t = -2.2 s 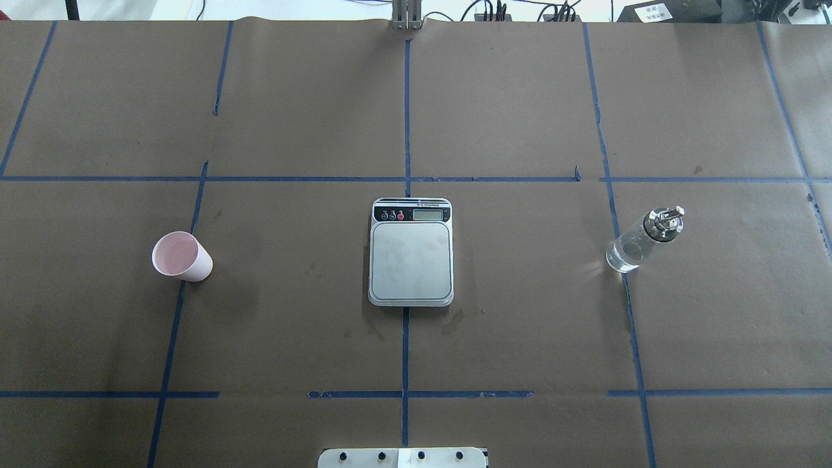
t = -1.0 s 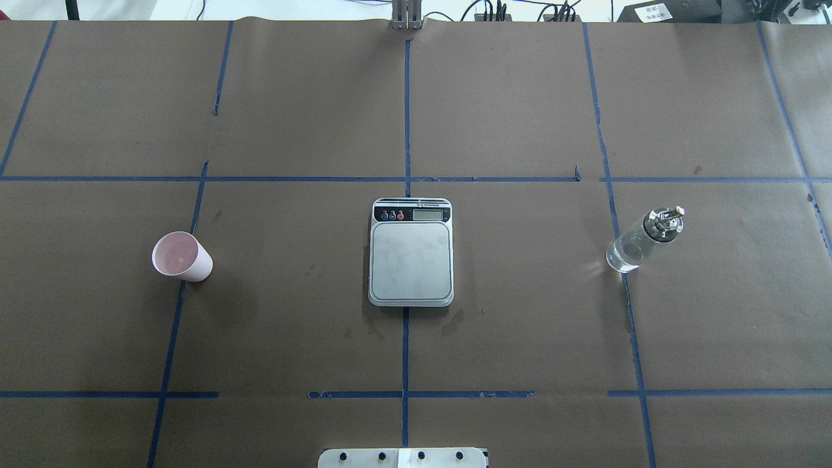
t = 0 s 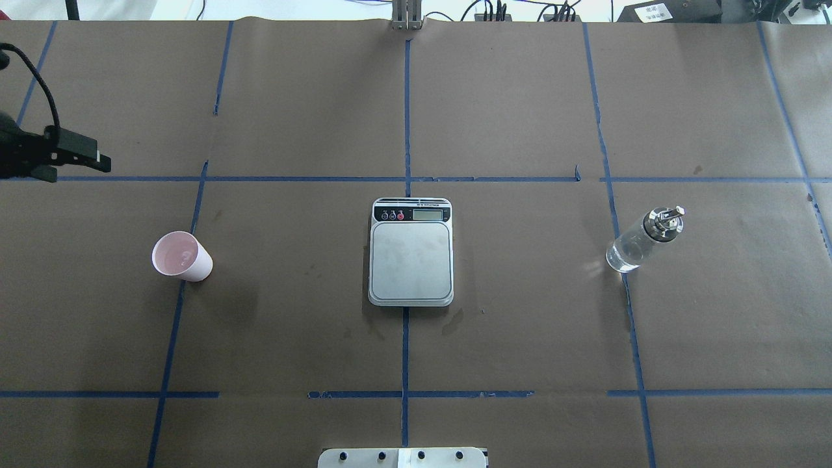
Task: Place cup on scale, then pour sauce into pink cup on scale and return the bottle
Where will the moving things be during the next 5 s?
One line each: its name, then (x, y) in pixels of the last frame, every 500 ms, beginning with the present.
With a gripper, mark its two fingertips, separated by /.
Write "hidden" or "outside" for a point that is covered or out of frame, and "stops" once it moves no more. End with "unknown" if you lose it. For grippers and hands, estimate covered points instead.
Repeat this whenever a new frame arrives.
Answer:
pink cup: (182, 256) (182, 256) (182, 256) (182, 256) (182, 256) (182, 256) (183, 244) (207, 220) (313, 215) (396, 223) (413, 231)
robot's left gripper: (55, 173)/(105, 164) (89, 236)/(141, 223) (113, 241)/(163, 228) (129, 249)/(179, 237) (135, 255)/(184, 244) (149, 258)/(178, 252) (163, 255)/(165, 254) (181, 225)/(183, 225) (306, 214)/(308, 213) (378, 231)/(380, 230) (390, 237)/(392, 236)

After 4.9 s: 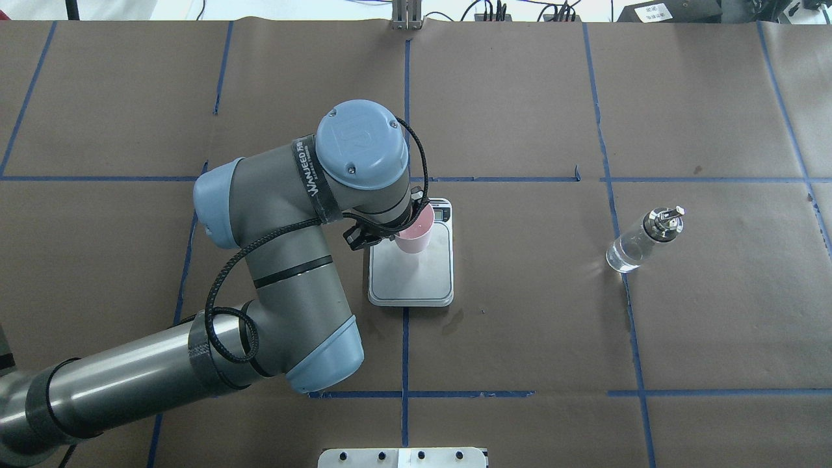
pink cup: (413, 227) (413, 244) (411, 252) stops
robot's left gripper: (391, 235)/(392, 233) (392, 251)/(393, 250) (392, 259)/(395, 257) (376, 261)/(416, 242) (334, 209)/(393, 183) (248, 132)/(314, 111) (158, 87)/(229, 72) (29, 45)/(106, 49) outside outside outside
robot's right gripper: outside outside outside outside outside (769, 193)/outside (708, 247)/(774, 252) (684, 254)/(747, 253) (650, 258)/(707, 254) (628, 250)/(683, 246) (616, 243)/(669, 240)

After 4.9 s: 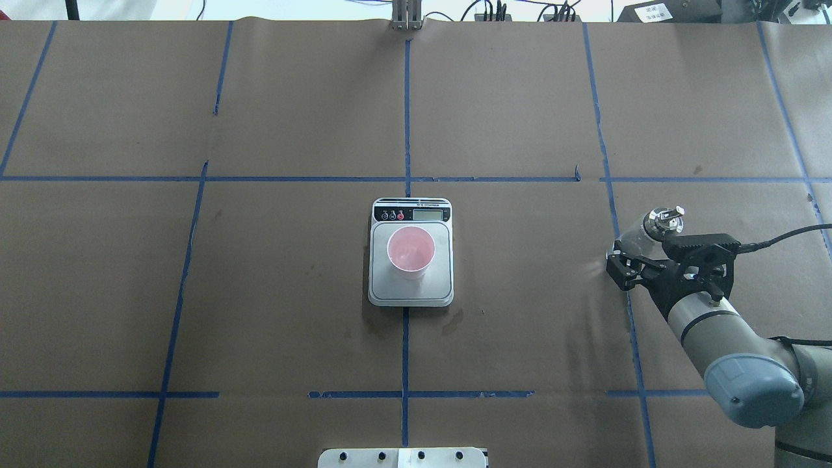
clear glass bottle with metal spout: (643, 241) (643, 241) (643, 240) (641, 236) (634, 220) (597, 193) (561, 177) (524, 176) (519, 175) (517, 176) (513, 170)
robot's right gripper: (617, 244)/(671, 240) (612, 243)/(664, 239) (608, 243)/(660, 239) (618, 234)/(655, 231) (611, 218)/(650, 209) (581, 191)/(621, 173) (533, 176)/(568, 150) (514, 179)/(540, 151) (514, 184)/(528, 155) (517, 181)/(520, 155) (518, 173)/(512, 150)

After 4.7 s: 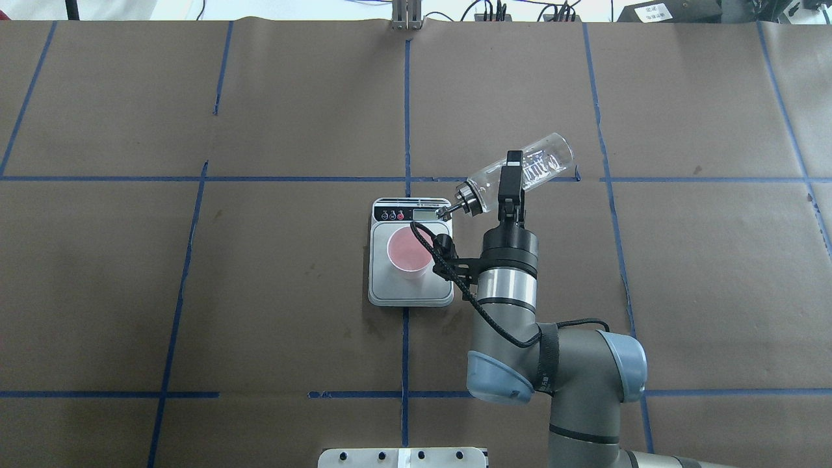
clear glass bottle with metal spout: (515, 174) (511, 166) (509, 164) (507, 164) (504, 174) (504, 182) (501, 186) (496, 183) (530, 165) (577, 142) (608, 148)
robot's right gripper: (516, 178)/(515, 153) (517, 168)/(509, 145) (518, 158)/(505, 137) (513, 164)/(499, 143) (509, 173)/(501, 152) (508, 185)/(509, 162) (499, 188)/(507, 163) (483, 189)/(510, 164) (502, 178)/(541, 158) (557, 150)/(598, 137) (585, 153)/(626, 150)

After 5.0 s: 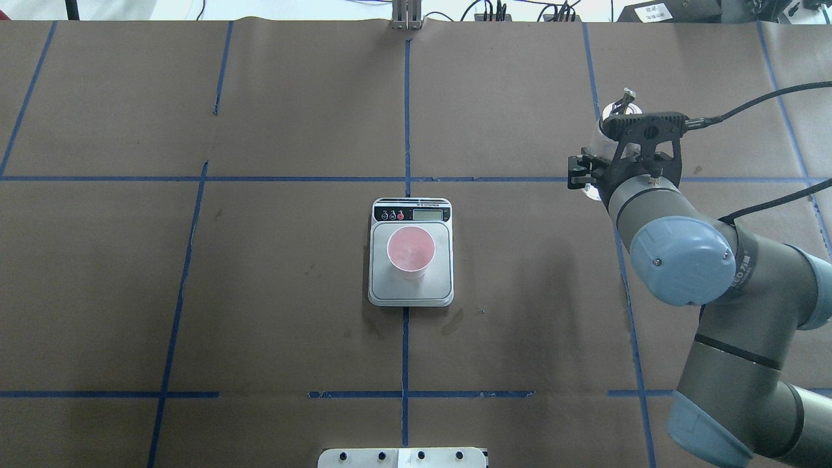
clear glass bottle with metal spout: (610, 148) (641, 177) (643, 193) (640, 207) (639, 215) (637, 220) (637, 222) stops
robot's right gripper: (586, 154)/(627, 152) (618, 176)/(657, 177) (615, 199)/(652, 200) (614, 206)/(649, 208) (612, 213)/(648, 215) (611, 217)/(647, 218) (612, 219)/(647, 220) (609, 220)/(651, 221) (604, 230)/(654, 231) (628, 266)/(682, 266) (636, 304)/(697, 306)

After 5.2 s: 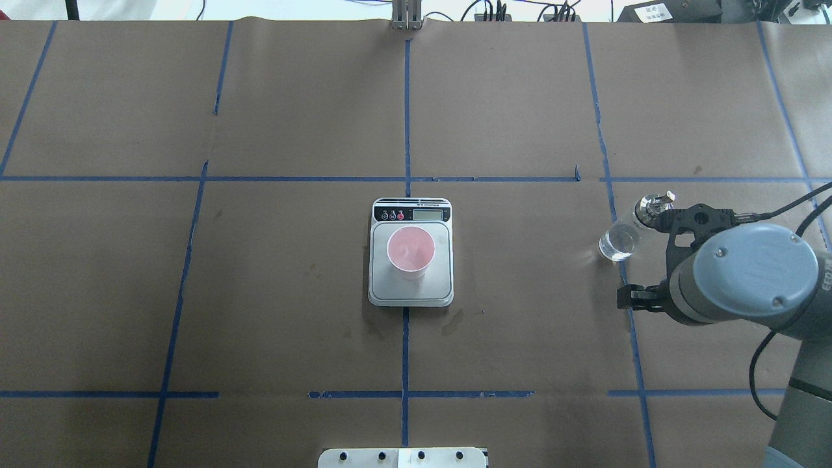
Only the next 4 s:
robot's right gripper: (635, 303)/(699, 305) (660, 260)/(736, 252) (747, 167)/(822, 156) (827, 136)/outside outside outside outside outside outside

